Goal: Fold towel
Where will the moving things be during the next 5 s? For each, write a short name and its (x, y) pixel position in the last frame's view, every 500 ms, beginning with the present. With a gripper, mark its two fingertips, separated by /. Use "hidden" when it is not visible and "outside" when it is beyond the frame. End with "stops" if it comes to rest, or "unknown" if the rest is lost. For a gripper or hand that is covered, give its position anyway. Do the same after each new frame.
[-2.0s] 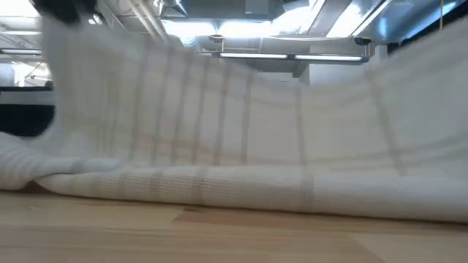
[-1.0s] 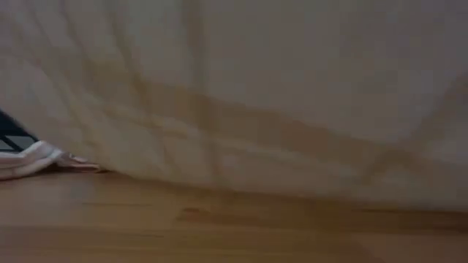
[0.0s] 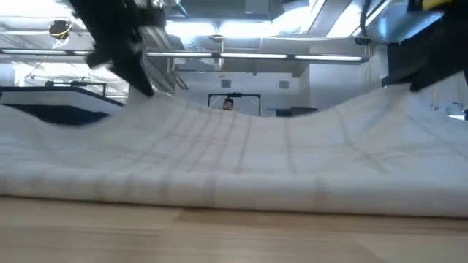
cream towel with tan stripes: (252, 157) (265, 160) (268, 162) (272, 162) (274, 166) (274, 171) (268, 177) (260, 187) stops
robot's left gripper: (152, 91)/(152, 91) (171, 111)/(171, 111) (169, 128)/(169, 128) (172, 127)/(172, 127) (171, 135)/(172, 136) (167, 134)/(172, 134) (117, 175)/(117, 174) (133, 107)/(125, 89) (172, 131)/(171, 128) (162, 164)/(160, 161) (166, 159)/(164, 155)
robot's right gripper: (415, 84)/(415, 84) (402, 116)/(402, 116) (387, 139)/(387, 139) (379, 133)/(379, 133) (366, 135)/(369, 130) (378, 145)/(384, 132) (398, 179)/(393, 177) outside/(460, 141) (367, 148)/(361, 148) (379, 168)/(372, 168) (343, 155)/(342, 152)

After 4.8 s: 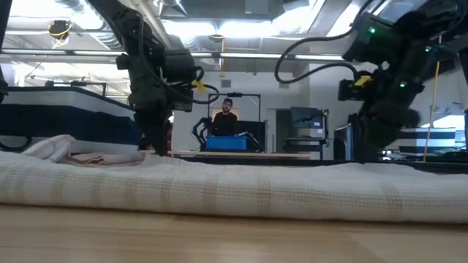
cream towel with tan stripes: (260, 187) (260, 187) (260, 186) (260, 186) (261, 185) (263, 179) (263, 165) (263, 169) (263, 177) (263, 177) (259, 181)
robot's left gripper: (165, 159)/(163, 156) (168, 158)/(166, 155) (168, 158)/(166, 155) (168, 158)/(165, 155) (165, 159)/(161, 158) (162, 163)/(161, 163) (167, 107)/(167, 107) (175, 136)/(175, 136) (176, 145)/(177, 149) (166, 135)/(163, 132) (108, 184)/(98, 185)
robot's right gripper: (361, 163)/(358, 161) (367, 148)/(364, 146) (370, 156)/(366, 157) (383, 160)/(377, 164) (376, 162)/(376, 163) (375, 161)/(374, 161) (376, 117)/(376, 117) (353, 136)/(353, 136) (354, 150)/(355, 143) (356, 145)/(355, 150) (423, 172)/(407, 174)

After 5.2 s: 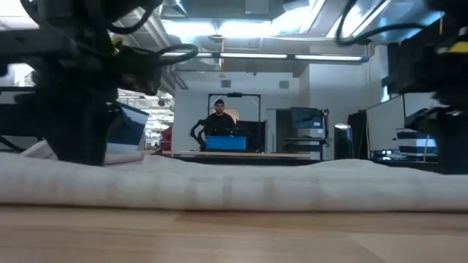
cream towel with tan stripes: (256, 183) (249, 188) (249, 188) (249, 188) (249, 188) (249, 188) (245, 156) (246, 115) (253, 132) (264, 151) (275, 163)
robot's left gripper: (89, 187)/(75, 187) (57, 106)/(21, 79) outside outside outside outside outside outside (90, 98)/(89, 98) (127, 128)/(127, 129) (151, 149)/(151, 149)
robot's right gripper: outside/(448, 184) outside outside outside outside outside outside outside (440, 117)/(440, 116) (395, 128)/(394, 127) (382, 153)/(383, 148)

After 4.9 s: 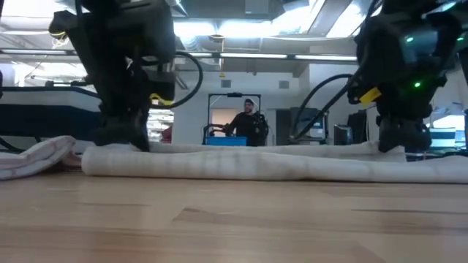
cream towel with tan stripes: (274, 163) (276, 165) (276, 167) (273, 167) (270, 168) (268, 169) (269, 168) (270, 168) (271, 167) (267, 160) (256, 150)
robot's left gripper: (146, 149)/(146, 149) (153, 144)/(153, 148) (170, 134)/(171, 135) (127, 170)/(124, 173) (230, 80)/(234, 75) (243, 147)/(244, 152) (242, 147)/(243, 151) (249, 139)/(250, 142) (308, 131)/(314, 131) (312, 171)/(317, 173) (315, 156)/(319, 158)
robot's right gripper: (382, 149)/(382, 147) (385, 150)/(385, 135) (343, 140)/(337, 140) (396, 178)/(379, 178) (381, 96)/(387, 107) (429, 152)/(449, 163) (416, 172)/(439, 188) (408, 178)/(415, 183) (401, 175)/(402, 176) (373, 138)/(374, 140) (331, 92)/(332, 94)

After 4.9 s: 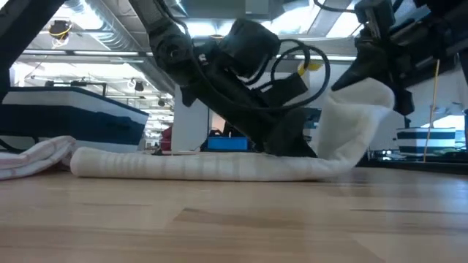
cream towel with tan stripes: (256, 150) (254, 150) (260, 145) (223, 143) (217, 142) (206, 146) (202, 148) (202, 149) (196, 151) (186, 153) (179, 154)
robot's left gripper: (317, 166)/(322, 168) (254, 147)/(255, 148) (264, 170)/(267, 171) (227, 119)/(227, 118) (156, 176)/(153, 176) (162, 177)/(160, 177) (161, 173)/(159, 174) (116, 169)/(113, 169) (129, 174)/(126, 175) (104, 150)/(99, 148) (175, 65)/(175, 59)
robot's right gripper: (334, 92)/(335, 94) (330, 94)/(331, 96) (300, 77)/(301, 79) (268, 60)/(269, 62) (253, 67)/(254, 70) (193, 89)/(194, 91) (185, 94)/(187, 96) (183, 92)/(185, 94) (171, 98)/(173, 101) (158, 87)/(170, 109) (161, 54)/(172, 75)

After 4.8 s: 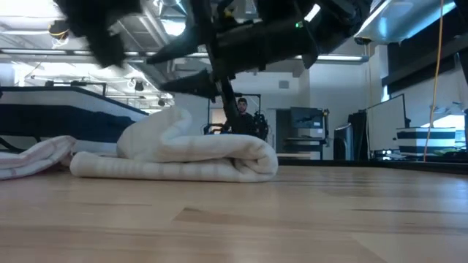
cream towel with tan stripes: (179, 153) (178, 154) (177, 155) (186, 155) (225, 156) (238, 157) (256, 158) stops
white towel with red stripes: (22, 158) (22, 158) (22, 158) (22, 158) (22, 158) (22, 158) (22, 158) (22, 158) (22, 158) (23, 160) (39, 167)
robot's left gripper: (116, 83)/(112, 76) (198, 116)/(200, 112) (104, 130)/(100, 124) (158, 141)/(159, 142) (178, 149)/(180, 149) (184, 132)/(186, 133) (177, 151)/(180, 151) (161, 119)/(163, 114) outside outside (24, 192)/outside
robot's right gripper: (150, 65)/(162, 89) (227, 114)/(235, 116) (258, 158)/(263, 155) (238, 131)/(243, 135) (286, 154)/(280, 145) (273, 133)/(276, 139) (281, 160)/(283, 153) (265, 103)/(267, 109) (231, 76)/(232, 94) (213, 98)/(224, 125) (156, 128)/(191, 173)

